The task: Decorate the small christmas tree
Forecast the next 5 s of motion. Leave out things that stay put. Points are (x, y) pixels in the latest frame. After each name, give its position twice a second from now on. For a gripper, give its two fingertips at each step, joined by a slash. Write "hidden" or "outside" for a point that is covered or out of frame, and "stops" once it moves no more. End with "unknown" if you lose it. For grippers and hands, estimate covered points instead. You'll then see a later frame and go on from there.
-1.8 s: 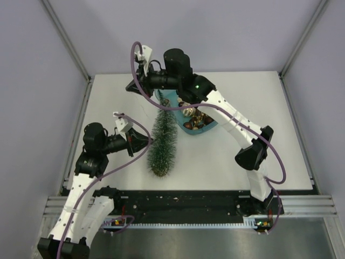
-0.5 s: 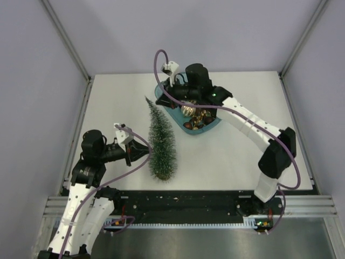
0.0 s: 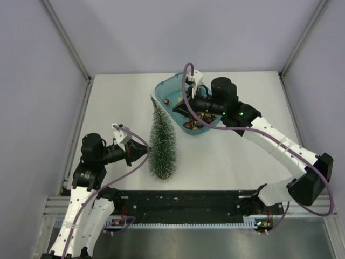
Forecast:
small green Christmas tree: (162, 143) (162, 142) (163, 142) (163, 141) (163, 140) (163, 143) (162, 143) (163, 140) (161, 136) (154, 131) (151, 128)
robot's left gripper: (151, 148)/(151, 149) (150, 147)/(150, 147) (150, 145)/(150, 146) (150, 145)/(150, 145) (149, 144)/(149, 144) (143, 137)/(151, 148) (138, 128)/(150, 143) (150, 131)/(155, 139) (152, 135)/(152, 136) (150, 136)/(150, 136) (144, 135)/(144, 135)
robot's right gripper: (173, 108)/(173, 108) (176, 114)/(176, 114) (163, 130)/(163, 129) (150, 128)/(152, 124) (163, 137)/(171, 121) (178, 154)/(187, 141) (176, 159)/(185, 150) (176, 158)/(183, 154) (172, 147)/(176, 145) (167, 132)/(167, 132) (171, 129)/(174, 127)

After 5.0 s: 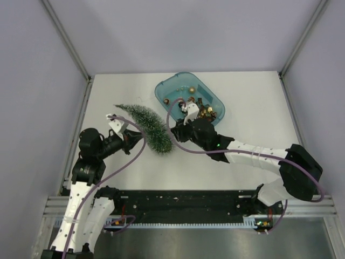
teal plastic bin of ornaments: (189, 103) (190, 104) (192, 106) (201, 112) (203, 114) stops
small brown pine cone ornament: (191, 100) (192, 100) (194, 102) (202, 109) (203, 110) hidden hidden hidden (206, 112) stops
robot's right gripper: (172, 128)/(176, 126) (188, 106)/(199, 105) (206, 118)/(213, 119) (229, 120)/(236, 122) (214, 110)/(221, 111) (192, 100)/(201, 99) (190, 114)/(200, 112) (192, 114)/(197, 113) (196, 108)/(197, 108) (201, 101)/(212, 100) (201, 109)/(211, 108)

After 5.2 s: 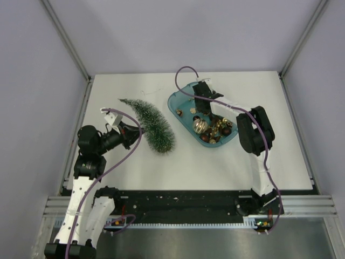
small brown pine cone ornament: (206, 112) (206, 112) hidden hidden hidden (172, 122) (171, 119) (168, 114) (166, 111) (168, 115) (170, 116)
robot's right gripper: (201, 110)/(210, 109) (201, 111)/(208, 110) (201, 112)/(207, 111) (194, 98)/(200, 98) (179, 113)/(182, 111) (170, 121)/(172, 118) (168, 117)/(169, 114) (165, 113)/(166, 110) (163, 109)/(165, 106) (166, 118)/(168, 115) (168, 116)/(169, 113)

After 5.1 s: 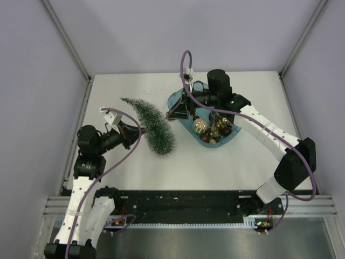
small brown pine cone ornament: (170, 117) (169, 114) (168, 115) (166, 114) (164, 113) (167, 117) (169, 117) (169, 115) (169, 112) (169, 114) (169, 118)
robot's left gripper: (145, 129)/(145, 129) (145, 129)/(145, 130) (145, 129)/(145, 129) (145, 129)/(145, 129) (145, 128)/(145, 129) (144, 128)/(146, 130) (131, 123)/(143, 133) (128, 119)/(140, 126) (136, 118)/(145, 124) (140, 120)/(144, 122) (144, 124)/(145, 124)
robot's right gripper: (167, 116)/(169, 112) (166, 111)/(167, 107) (165, 115)/(166, 112) (161, 116)/(163, 112) (160, 113)/(162, 109) (165, 119)/(168, 116) (165, 116)/(168, 113) (166, 115)/(169, 111) (166, 112)/(169, 108) (166, 115)/(168, 111) (166, 116)/(168, 112)

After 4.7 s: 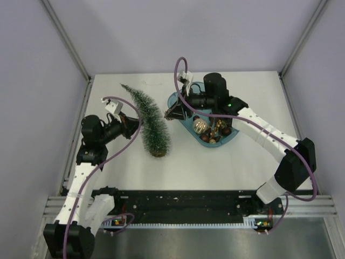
small green Christmas tree: (151, 122) (153, 128) (155, 135) (155, 137) (155, 138) stops
small brown pine cone ornament: (169, 115) (170, 121) (172, 126) (172, 126) (173, 126) (169, 130) (170, 125) (171, 128) (172, 130) (170, 121) (169, 120)
robot's left gripper: (142, 121)/(143, 121) (147, 130)/(148, 131) (149, 137)/(149, 137) (148, 139)/(148, 139) stops
robot's right gripper: (166, 115)/(168, 111) (169, 119)/(171, 114) (169, 124)/(171, 119) (172, 126)/(173, 120) (170, 126)/(171, 121) (166, 130)/(167, 124) (166, 123)/(168, 118) (169, 131)/(171, 125) (169, 131)/(171, 125) (168, 122)/(170, 116) (167, 121)/(169, 115)

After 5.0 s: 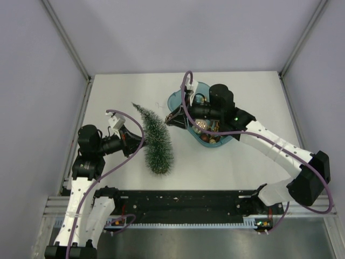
small brown pine cone ornament: (169, 120) (171, 126) (173, 132) (174, 135) (174, 136) (177, 137) (180, 137) (180, 138) (178, 136) (176, 134) (173, 133)
robot's right gripper: (167, 121)/(169, 115) (170, 130)/(172, 125) (171, 134)/(173, 128) (171, 134)/(173, 129) (171, 136)/(174, 131) (172, 137)/(174, 132) (178, 138)/(180, 132) (179, 139)/(181, 134) (177, 139)/(180, 133) (173, 135)/(175, 130) (171, 133)/(173, 128)

